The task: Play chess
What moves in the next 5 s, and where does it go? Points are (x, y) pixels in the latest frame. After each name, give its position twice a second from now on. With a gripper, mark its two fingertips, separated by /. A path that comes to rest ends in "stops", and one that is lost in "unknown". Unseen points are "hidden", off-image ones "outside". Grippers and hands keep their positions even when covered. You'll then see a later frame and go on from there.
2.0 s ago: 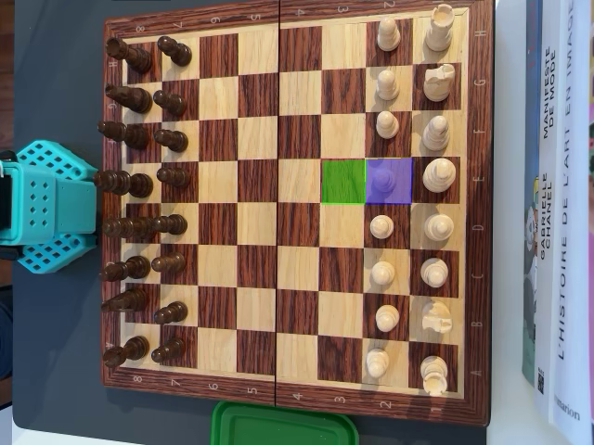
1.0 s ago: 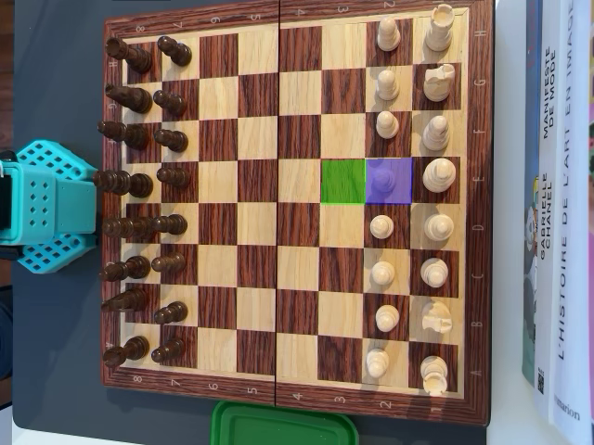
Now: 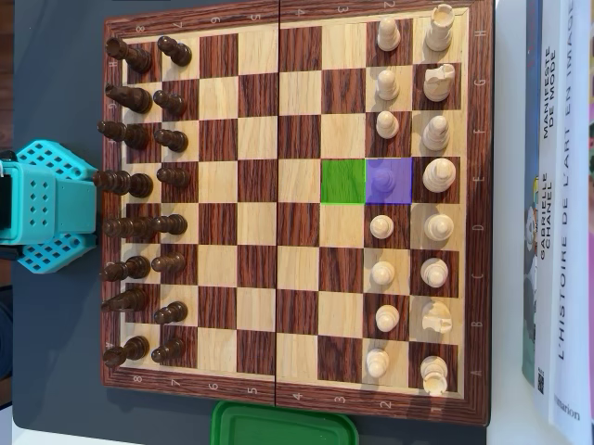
gripper: outside outside outside outside outside (120, 125)/(120, 147) (169, 149)/(171, 166) (256, 151)/(259, 166) (310, 148)/(313, 164) (352, 156)/(355, 171) (377, 143)/(380, 158)

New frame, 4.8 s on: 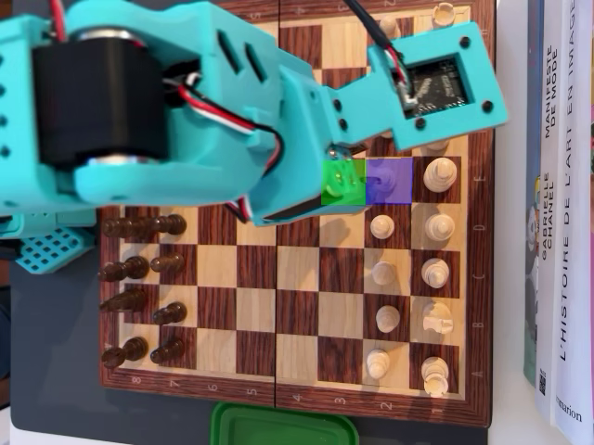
gripper: (364, 143)/(367, 158) (375, 148)/(378, 162) (389, 149)/(392, 163) (389, 156)/(392, 170) (389, 156)/(392, 170) (389, 156)/(392, 170) (400, 157)/(402, 171) (400, 157)/(403, 171) (391, 158)/(394, 172) (392, 159)/(395, 172) (392, 160)/(393, 163)

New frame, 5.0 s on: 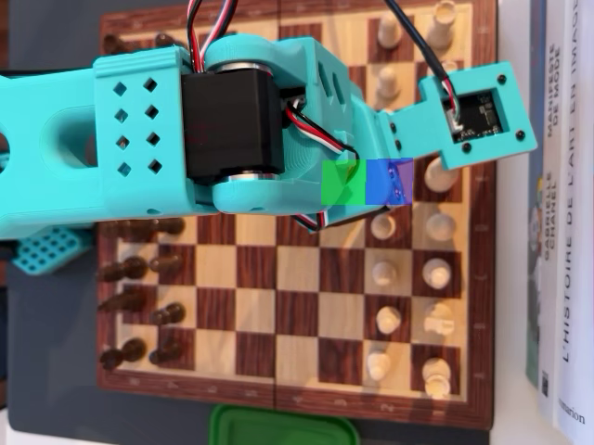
gripper: (392, 160)/(393, 163) (391, 159)/(392, 161) (351, 161)/(352, 163) (344, 160)/(345, 163) (342, 156)/(343, 159) (342, 159)/(342, 162) (351, 158)/(352, 163) (352, 157)/(354, 165) (353, 157)/(355, 165) (350, 158)/(352, 166) (343, 159)/(345, 167)

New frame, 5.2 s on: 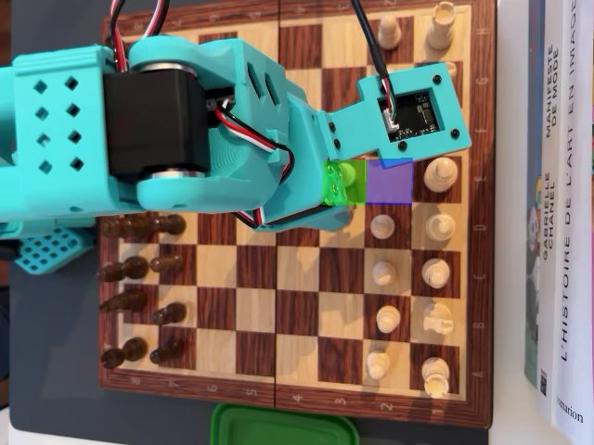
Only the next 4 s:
gripper: (344, 159)/(348, 181) (344, 146)/(350, 175) (233, 135)/(239, 169) (108, 99)/(108, 147) outside outside outside outside outside

